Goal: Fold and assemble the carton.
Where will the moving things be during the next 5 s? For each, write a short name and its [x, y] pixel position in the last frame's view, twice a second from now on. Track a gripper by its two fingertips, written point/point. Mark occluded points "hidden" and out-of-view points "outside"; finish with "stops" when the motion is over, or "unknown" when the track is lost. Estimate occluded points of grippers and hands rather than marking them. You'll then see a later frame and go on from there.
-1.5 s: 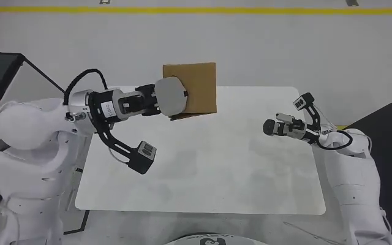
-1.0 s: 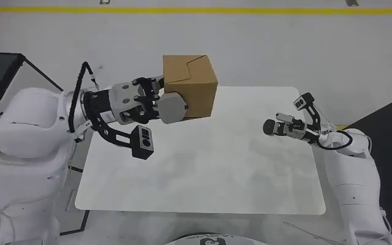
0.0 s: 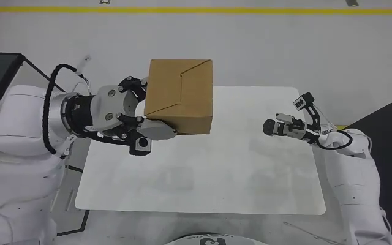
brown cardboard carton: [179, 97] [171, 89] [163, 80] [153, 74] [143, 68] [133, 62] [130, 63] [152, 76] [162, 83] stops
robot's left gripper: [176, 131]/[175, 79] [170, 119]/[173, 72] [143, 98]/[172, 76] [115, 65]/[167, 78] [124, 68]/[173, 87] [104, 55]/[157, 83] [104, 58]/[153, 83] [129, 69]/[176, 100] [154, 82]/[188, 113] [155, 86]/[181, 114] [150, 80]/[161, 106]

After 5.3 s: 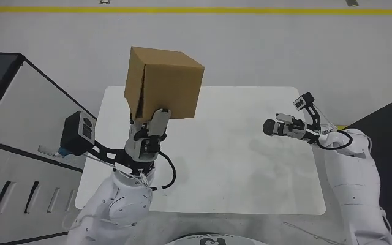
brown cardboard carton: [164, 83] [180, 98] [196, 113] [207, 125] [209, 134] [211, 139] [210, 132] [210, 126] [212, 137] [213, 139] [208, 143]
robot's left gripper: [151, 79]/[165, 106] [165, 88]/[193, 127] [190, 99]/[206, 139] [197, 107]/[206, 146] [202, 123]/[206, 157] [208, 125]/[211, 158] [204, 113]/[206, 141] [204, 113]/[207, 142] [207, 125]/[208, 151] [209, 128]/[210, 152] [204, 133]/[205, 155]

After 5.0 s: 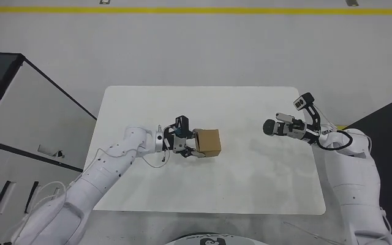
robot's left gripper: [204, 133]/[205, 155] [200, 133]/[203, 154] [201, 136]/[203, 157] [202, 137]/[203, 158] [201, 139]/[203, 159] [198, 135]/[200, 164] [194, 131]/[196, 162] [184, 124]/[186, 159] [181, 124]/[184, 159] [170, 118]/[173, 157] [155, 119]/[160, 162]

